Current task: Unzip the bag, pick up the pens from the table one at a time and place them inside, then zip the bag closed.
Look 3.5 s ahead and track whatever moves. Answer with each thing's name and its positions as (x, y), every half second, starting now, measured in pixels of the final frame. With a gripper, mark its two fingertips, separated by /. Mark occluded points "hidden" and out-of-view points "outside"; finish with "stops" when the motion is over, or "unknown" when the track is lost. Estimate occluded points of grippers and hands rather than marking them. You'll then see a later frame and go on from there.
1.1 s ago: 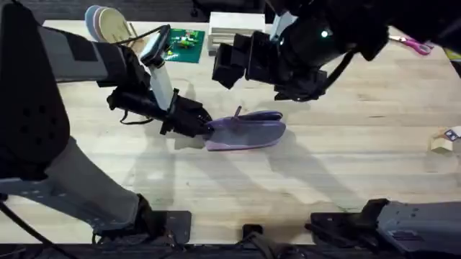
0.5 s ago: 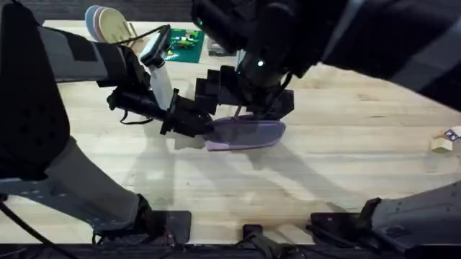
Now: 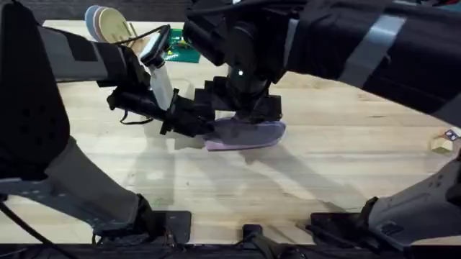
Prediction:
robot's left gripper: (215, 125)/(215, 125) (215, 125)/(215, 125) (215, 125)/(215, 125) (215, 125)/(215, 125) (217, 123)/(217, 123) (216, 125)/(216, 125) (216, 124)/(216, 124) (216, 112)/(215, 138)
robot's right gripper: (216, 115)/(252, 119) (220, 114)/(244, 116) (232, 115)/(233, 115) (251, 113)/(251, 113) (304, 94)/(304, 94) (316, 114)/(316, 114) (306, 81)/(351, 85) (315, 83)/(362, 83)

